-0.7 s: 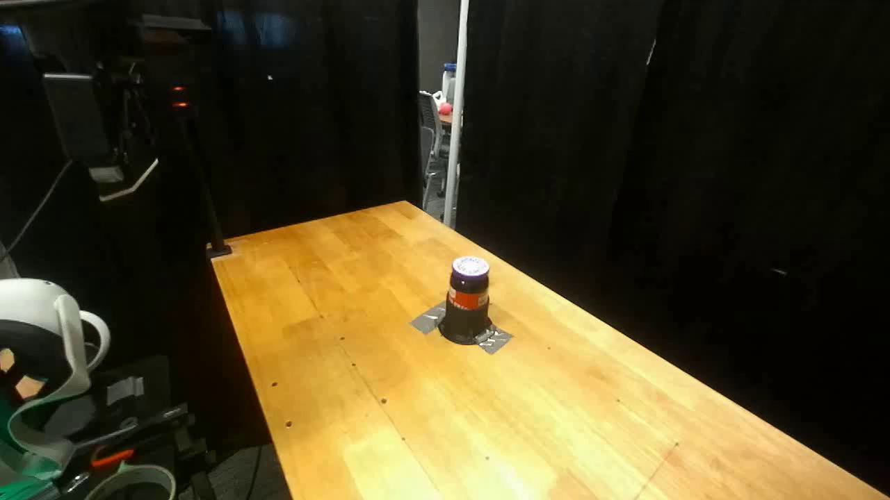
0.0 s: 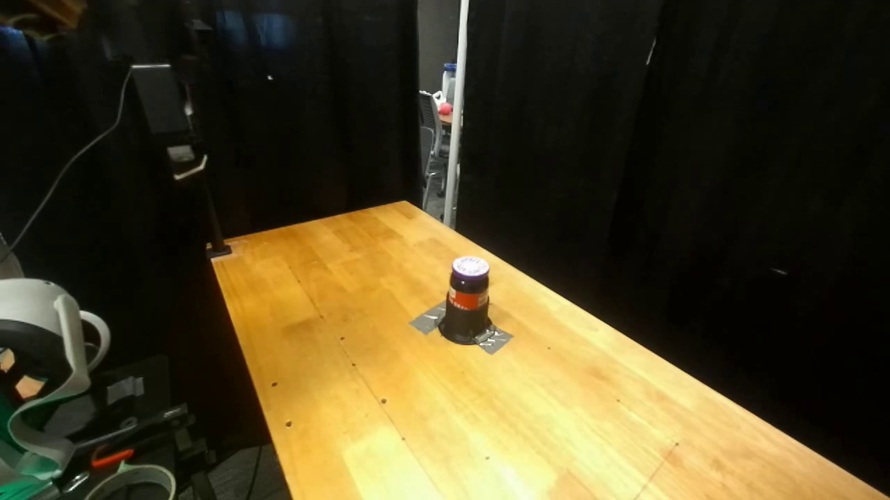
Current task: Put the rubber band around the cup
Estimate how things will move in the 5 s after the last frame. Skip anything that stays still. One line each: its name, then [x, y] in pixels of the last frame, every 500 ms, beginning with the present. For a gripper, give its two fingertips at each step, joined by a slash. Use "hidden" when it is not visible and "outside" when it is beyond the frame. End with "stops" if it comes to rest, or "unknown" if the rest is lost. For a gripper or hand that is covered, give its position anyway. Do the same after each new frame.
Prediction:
beige rubber band: [191, 167] [277, 188] [364, 210] [440, 230] [464, 245] [478, 262] [483, 273] [476, 279] [464, 281] [453, 294] [440, 279]
gripper: [196, 184]/[202, 174] [345, 172]/[328, 166] [422, 219]/[398, 206] [454, 239]/[430, 225] [479, 255]/[455, 241] [491, 272]/[467, 257] [497, 283]/[474, 267] [488, 291]/[466, 273] [470, 293]/[450, 273] [453, 307]/[437, 286] [436, 288]/[432, 281]

